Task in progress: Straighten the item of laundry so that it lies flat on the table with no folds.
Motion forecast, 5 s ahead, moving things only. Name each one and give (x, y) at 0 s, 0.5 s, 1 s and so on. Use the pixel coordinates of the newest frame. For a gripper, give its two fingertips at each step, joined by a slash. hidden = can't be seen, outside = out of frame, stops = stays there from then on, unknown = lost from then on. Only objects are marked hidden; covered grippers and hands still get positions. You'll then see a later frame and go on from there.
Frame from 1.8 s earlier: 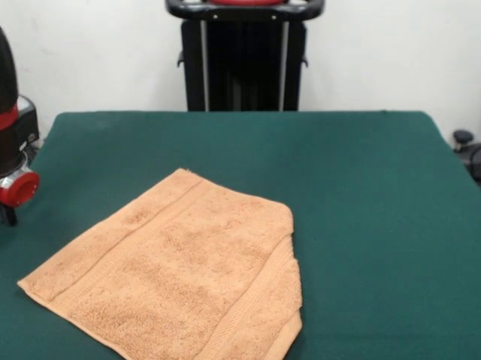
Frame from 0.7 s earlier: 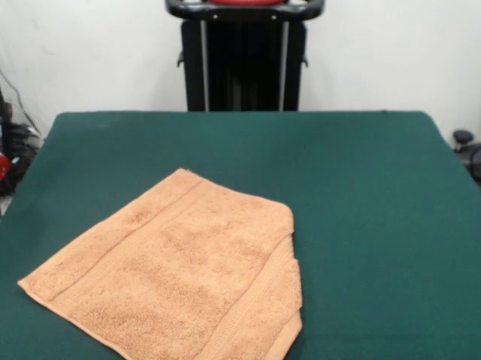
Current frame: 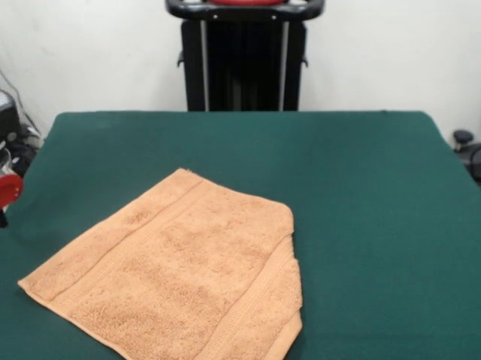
orange towel: (179, 279) (179, 279) (179, 279) (179, 279) (179, 279) (165, 283) (161, 284) stops
gripper: outside outside outside (40, 294)/(40, 294) (73, 315)/(73, 315) (50, 329)/(50, 329) (44, 336)/(44, 336) (43, 337)/(43, 337) (42, 337)/(42, 337) (43, 343)/(40, 334) (47, 354)/(37, 329)

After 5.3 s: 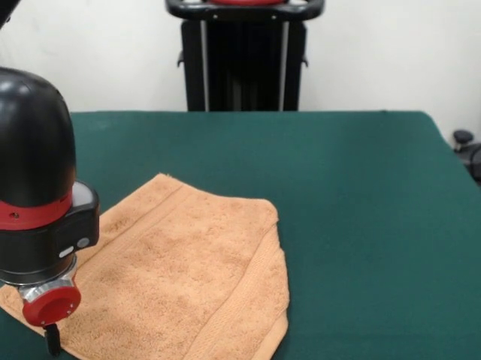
gripper: (48, 354)/(37, 329) (51, 352)/(40, 327) (74, 345)/(61, 319) (75, 346)/(61, 319) (63, 341)/(51, 313) (88, 335)/(77, 306) (126, 336)/(116, 306) (150, 334)/(139, 305) (213, 337)/(201, 307) (276, 344)/(265, 312) (256, 356)/(248, 326)

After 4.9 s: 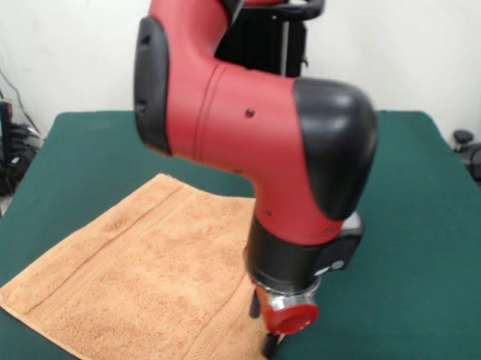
orange towel: (159, 285) (147, 290) (138, 297) (136, 300) (135, 303) (134, 304) (138, 293) (147, 277) (152, 272) (152, 272) (145, 274)
gripper: (260, 354)/(252, 324) outside/(222, 346) outside outside outside outside (190, 358)/(190, 358) (235, 310)/(235, 310) (254, 304)/(254, 304) (254, 304)/(254, 304) (244, 313)/(244, 313)

